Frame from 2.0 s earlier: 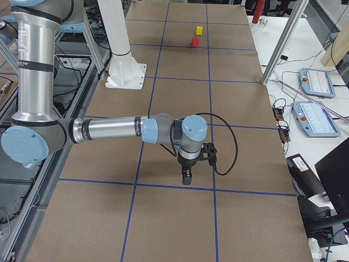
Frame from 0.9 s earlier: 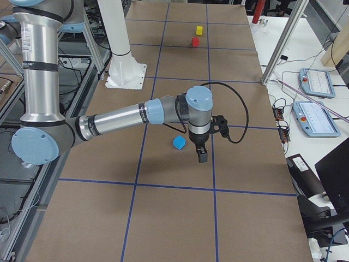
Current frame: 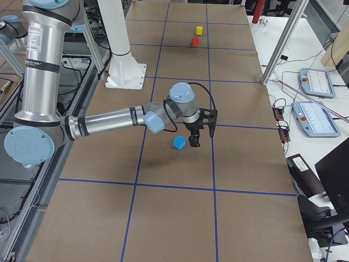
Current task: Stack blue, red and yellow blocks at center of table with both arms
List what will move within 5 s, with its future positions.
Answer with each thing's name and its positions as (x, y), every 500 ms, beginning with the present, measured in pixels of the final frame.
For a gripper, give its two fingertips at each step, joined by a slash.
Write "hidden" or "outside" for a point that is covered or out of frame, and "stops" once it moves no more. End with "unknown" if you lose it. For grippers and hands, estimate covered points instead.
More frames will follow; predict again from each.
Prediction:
blue block: (179, 142) (179, 142) (179, 142) (179, 142) (181, 139) (189, 122) (198, 98) (201, 81) (200, 76) (198, 78) (198, 79)
robot's right gripper: (201, 129)/(198, 145) (191, 130)/(183, 143) (186, 134)/(178, 145) (184, 137)/(176, 148) (183, 140)/(178, 146) (191, 119)/(189, 125) (203, 89)/(203, 94) (204, 76)/(205, 80) (200, 74)/(200, 78) (199, 76)/(199, 81) (200, 71)/(201, 79)

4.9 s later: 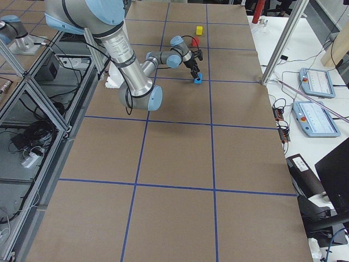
red block: (195, 42) (195, 42) (195, 42) (195, 42) (195, 42) (195, 42) (197, 42) (198, 43) (200, 45) (203, 57) (201, 66)
robot's left gripper: outside outside outside/(206, 2) (204, 15)/(204, 19) (196, 32)/(196, 37) (195, 38)/(195, 43) (195, 40)/(196, 45) (196, 41)/(196, 44) (202, 43)/(201, 47) (206, 56)/(205, 61) (201, 65)/(200, 70)
robot's right gripper: (199, 73)/(200, 80) (211, 65)/(212, 73) (235, 77)/(239, 88) (237, 105)/(246, 118) (225, 136)/(236, 152) (221, 142)/(232, 158) (222, 141)/(232, 158) (221, 142)/(232, 159) (219, 150)/(228, 168) (212, 164)/(218, 183) (207, 170)/(211, 189)

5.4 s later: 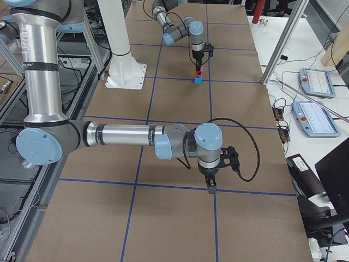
robot's left gripper: (200, 70)/(199, 75) (200, 71)/(199, 76) (201, 70)/(200, 75) (200, 71)/(200, 75) (200, 71)/(200, 75) (200, 70)/(200, 75) (200, 68)/(200, 75) (207, 53)/(206, 60) (218, 23)/(214, 28) (212, 10)/(208, 15) (205, 16)/(204, 20)

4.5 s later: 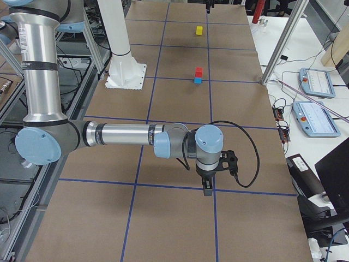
yellow block: (199, 31) (199, 31) (199, 31) (199, 31) (202, 30) (205, 30) (207, 33) (207, 44) (206, 54) (201, 62) (200, 64)
robot's left gripper: (212, 10)/(208, 15) (205, 15)/(204, 20) (202, 24)/(201, 29) (200, 27)/(199, 32) (200, 28)/(198, 33) (201, 30)/(200, 33) (211, 28)/(210, 32) (212, 33)/(211, 37) (207, 51)/(207, 55) (200, 60)/(200, 65) (200, 61)/(200, 66)

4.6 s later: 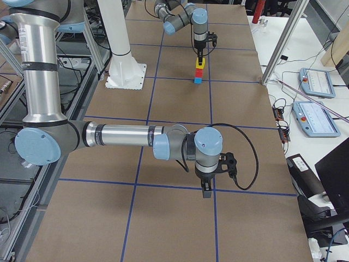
robot's left gripper: (200, 60)/(200, 65) (200, 62)/(200, 67) (201, 64)/(201, 68) (201, 63)/(200, 68) (200, 63)/(200, 67) (200, 62)/(199, 67) (199, 63)/(199, 68) (199, 63)/(198, 68) (199, 61)/(198, 69) (201, 52)/(200, 60) (213, 17)/(209, 24)

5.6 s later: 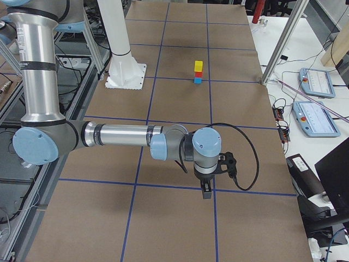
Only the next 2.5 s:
robot's right gripper: (202, 174)/(206, 194) (200, 173)/(204, 194) (196, 176)/(199, 197) (192, 178)/(194, 199) (188, 179)/(189, 200) (187, 179)/(189, 200)

